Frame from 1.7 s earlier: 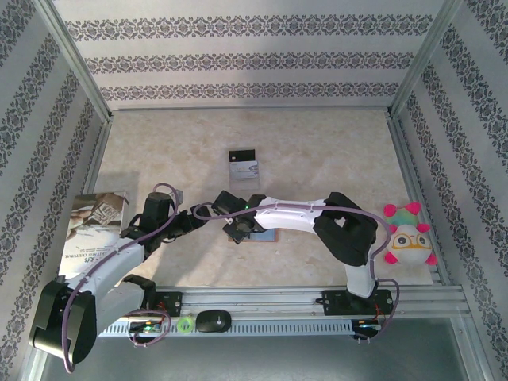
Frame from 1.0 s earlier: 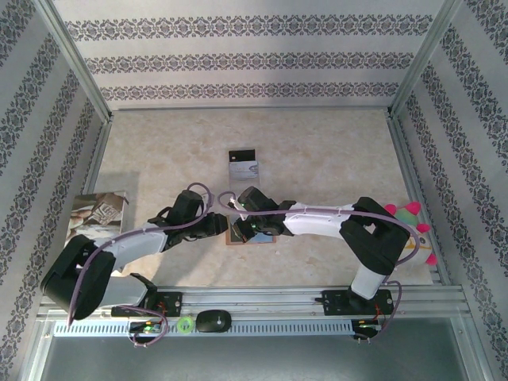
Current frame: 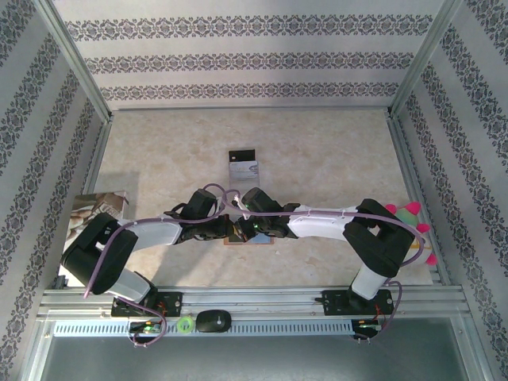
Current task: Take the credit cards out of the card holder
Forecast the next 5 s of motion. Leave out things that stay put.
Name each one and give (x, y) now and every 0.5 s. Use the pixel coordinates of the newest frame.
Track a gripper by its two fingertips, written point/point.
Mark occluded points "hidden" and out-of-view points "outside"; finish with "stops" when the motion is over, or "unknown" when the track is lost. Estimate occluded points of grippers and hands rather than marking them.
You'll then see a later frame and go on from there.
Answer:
black credit card: (237, 230) (238, 230) (240, 230) (242, 230) (242, 231) (243, 231) (243, 231) (243, 231) (243, 231) (244, 231) (248, 231)
robot's right gripper: (237, 228)/(237, 228) (245, 228)/(246, 227) (260, 228)/(262, 228) (265, 222)/(275, 220) (245, 229)/(250, 227) (261, 236)/(266, 235) (243, 223)/(248, 222) (249, 227)/(253, 227) (247, 228)/(251, 228) (250, 228)/(250, 228) (256, 228)/(257, 228)

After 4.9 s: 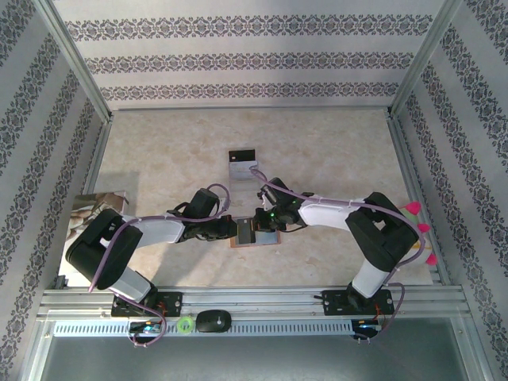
black credit card: (246, 231) (253, 230) (256, 230) (256, 232) (257, 232) (259, 232) (260, 195) (248, 165) (244, 159) stops
robot's left gripper: (237, 232)/(238, 232) (238, 233)/(238, 232) (238, 232)/(238, 232) (238, 233)/(238, 232) (239, 233)/(239, 233) (240, 233)/(240, 233) (236, 228)/(244, 226) (217, 211)/(237, 207) (198, 211)/(220, 204) (195, 217)/(217, 208) (195, 219)/(217, 210)
robot's right gripper: (255, 228)/(255, 228) (264, 226)/(264, 226) (261, 222)/(261, 221) (261, 225)/(261, 225) (253, 227)/(261, 226) (254, 227)/(255, 227) (260, 195)/(260, 195) (239, 152)/(239, 151) stops

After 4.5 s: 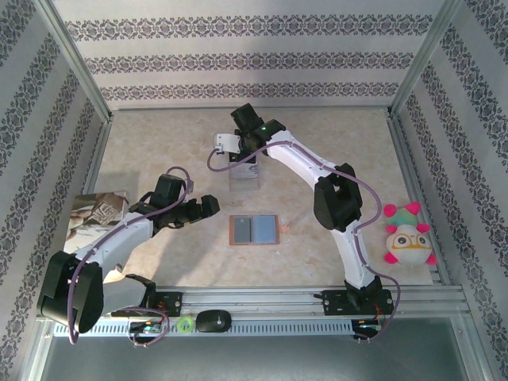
robot's left gripper: (195, 217)/(217, 208) (195, 219)/(217, 210) (195, 218)/(217, 209) (196, 218)/(217, 209) (197, 218)/(218, 209) (196, 219)/(216, 209) (194, 220)/(212, 209) (183, 206)/(202, 197) (181, 210)/(202, 201) (181, 211)/(202, 202) (187, 215)/(204, 208)
robot's right gripper: (239, 151)/(239, 151) (240, 151)/(240, 151) (240, 154)/(240, 154) (240, 155)/(240, 154) (239, 153)/(239, 146) (228, 136)/(235, 127) (235, 191)/(244, 187) (235, 232)/(243, 225) (235, 238)/(241, 230) (237, 235)/(239, 233) (240, 230)/(241, 230)

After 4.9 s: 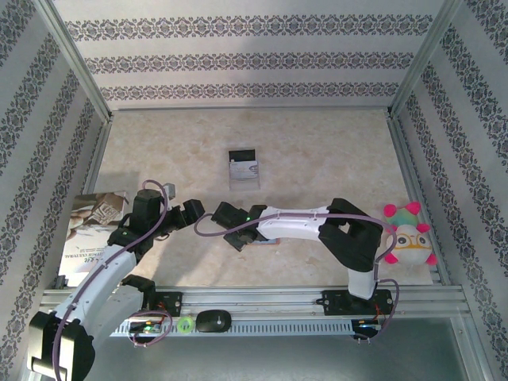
robot's left gripper: (186, 215)/(203, 207) (186, 217)/(205, 209) (185, 216)/(204, 208) (187, 217)/(204, 210) (206, 227)/(216, 224) (227, 228)/(229, 228) (231, 232)/(231, 232) (232, 233)/(232, 233) (235, 234)/(236, 234) (238, 232)/(238, 232) (264, 232)/(264, 232)
robot's right gripper: (239, 233)/(239, 232) (240, 228)/(247, 222) (236, 239)/(245, 230) (240, 233)/(241, 233) (239, 230)/(239, 230) (238, 231)/(238, 230) (237, 231)/(238, 231) (247, 229)/(248, 229) (262, 227)/(270, 225) (249, 223)/(256, 221) (276, 221)/(282, 220)

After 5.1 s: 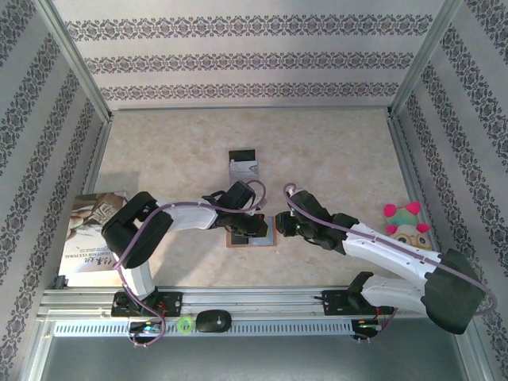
robot's left gripper: (267, 235)/(267, 235) (265, 232)/(267, 232) (230, 225)/(234, 225) (231, 226)/(234, 226) (234, 225)/(234, 225) (230, 229)/(230, 229) (229, 231)/(230, 231) (230, 231)/(230, 231) (232, 230)/(232, 230) (232, 230)/(232, 230) (236, 223)/(238, 223)
robot's right gripper: (278, 220)/(284, 220) (278, 220)/(286, 220) (250, 224)/(255, 223) (245, 231)/(250, 230) (245, 230)/(250, 230) (247, 229)/(251, 229) (248, 230)/(252, 230) (246, 230)/(250, 230) (253, 229)/(253, 229) (259, 228)/(263, 228) (255, 226)/(260, 225)

